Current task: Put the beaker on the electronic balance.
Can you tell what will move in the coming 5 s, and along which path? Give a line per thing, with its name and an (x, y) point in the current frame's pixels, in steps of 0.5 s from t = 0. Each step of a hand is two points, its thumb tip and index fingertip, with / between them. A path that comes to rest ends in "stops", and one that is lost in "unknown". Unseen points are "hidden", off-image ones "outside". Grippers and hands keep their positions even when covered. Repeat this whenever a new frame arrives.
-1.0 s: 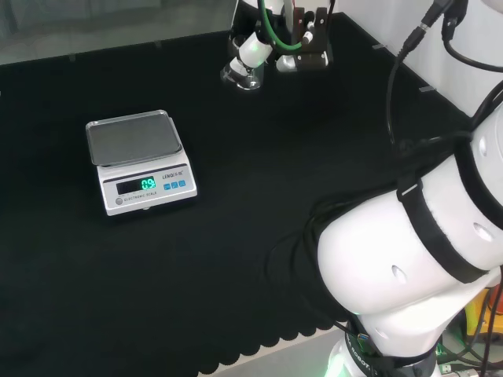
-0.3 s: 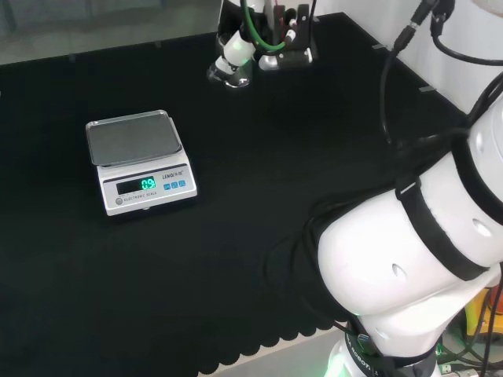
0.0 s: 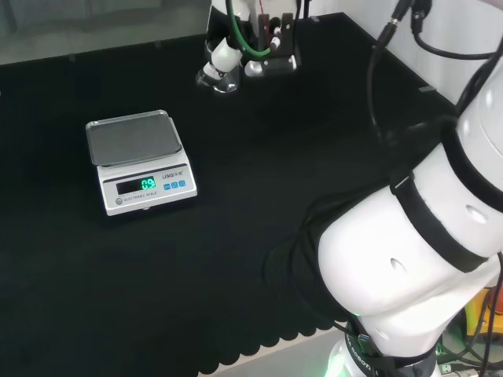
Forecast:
clear glass beaker: (225, 72) (217, 82) (186, 74) (134, 73) (129, 89) (126, 104) (134, 112) (136, 118) (134, 118) (135, 118) (136, 109)
five-fingered robot hand: (247, 70)/(202, 81) (238, 79)/(196, 91) (207, 74)/(168, 85) (152, 75)/(116, 85) (146, 91)/(110, 101) (143, 104)/(108, 116) (152, 112)/(117, 124) (153, 117)/(119, 130) (152, 117)/(119, 130) (152, 117)/(119, 131) (154, 111)/(119, 125)

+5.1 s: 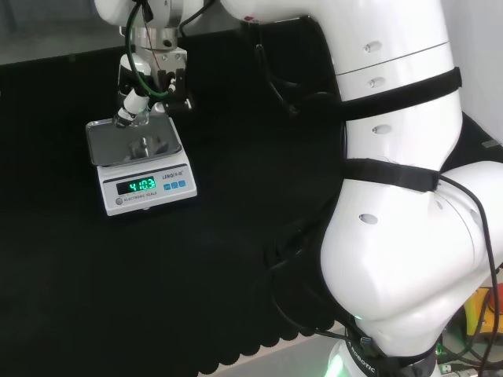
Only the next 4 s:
clear glass beaker: (136, 107) (129, 113) (124, 119) (132, 123) (133, 117) (131, 109) stops
steel weighing pan: (134, 138) (134, 138) (134, 138) (133, 138) (133, 132) stops
five-fingered robot hand: (154, 109)/(119, 124) (144, 118)/(113, 131) (139, 126)/(109, 137) (148, 130)/(114, 139) (155, 119)/(104, 121) (164, 102)/(101, 97) (188, 93)/(122, 79) (240, 76)/(173, 51) (305, 52)/(238, 14)

